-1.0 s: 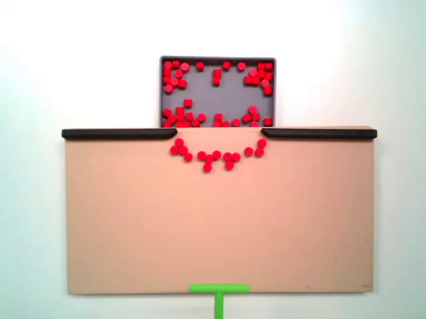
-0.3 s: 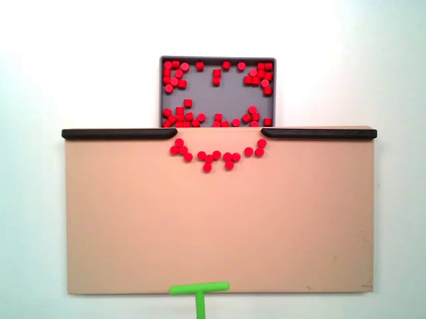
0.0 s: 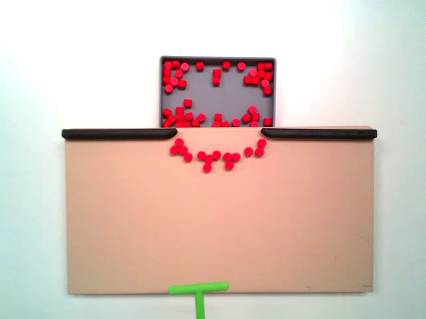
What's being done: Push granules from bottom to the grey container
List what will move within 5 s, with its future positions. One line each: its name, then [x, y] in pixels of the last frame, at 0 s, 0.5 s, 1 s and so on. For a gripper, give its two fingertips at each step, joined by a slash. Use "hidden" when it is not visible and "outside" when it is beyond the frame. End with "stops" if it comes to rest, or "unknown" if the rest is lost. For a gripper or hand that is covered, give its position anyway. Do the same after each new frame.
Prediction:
green T-shaped pusher with brown handle: [200, 315] [200, 315] [200, 315] [200, 315] [199, 313] [217, 278] [227, 259] [226, 252] [223, 241] [221, 225] [219, 209]
black robot gripper: outside outside outside outside outside [208, 300]/[238, 299] [212, 287]/[241, 288] [211, 279]/[240, 281] [209, 267]/[237, 269] [208, 251]/[236, 252] [207, 234]/[234, 235]

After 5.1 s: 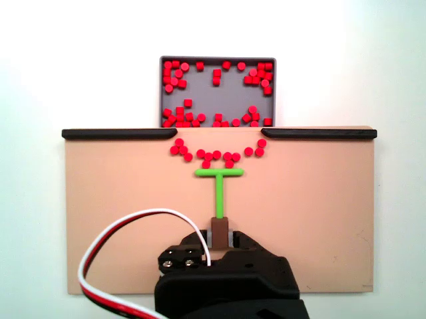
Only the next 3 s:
green T-shaped pusher with brown handle: [219, 205] [220, 163] [219, 135] [217, 132] [215, 227] [217, 283] [220, 300]
red cylindrical granule: [200, 154] [202, 112] [202, 87] stops
red cylindrical granule: [208, 157] [209, 121] [212, 98] [218, 95] stops
red cylindrical granule: [216, 155] [226, 106] [230, 77] stops
red cylindrical granule: [206, 164] [214, 129] [219, 107] stops
red cylindrical granule: [228, 156] [229, 113] [229, 88] [227, 92] stops
red cylindrical granule: [236, 157] [239, 113] [241, 86] stops
red cylindrical granule: [229, 164] [228, 133] [227, 114] stops
red cylindrical granule: [188, 103] [183, 100] [180, 99] stops
black robot gripper: [206, 231]/[234, 231] [207, 189]/[234, 189] [206, 162]/[234, 163] [202, 159]/[232, 161] [199, 259]/[231, 260] outside outside

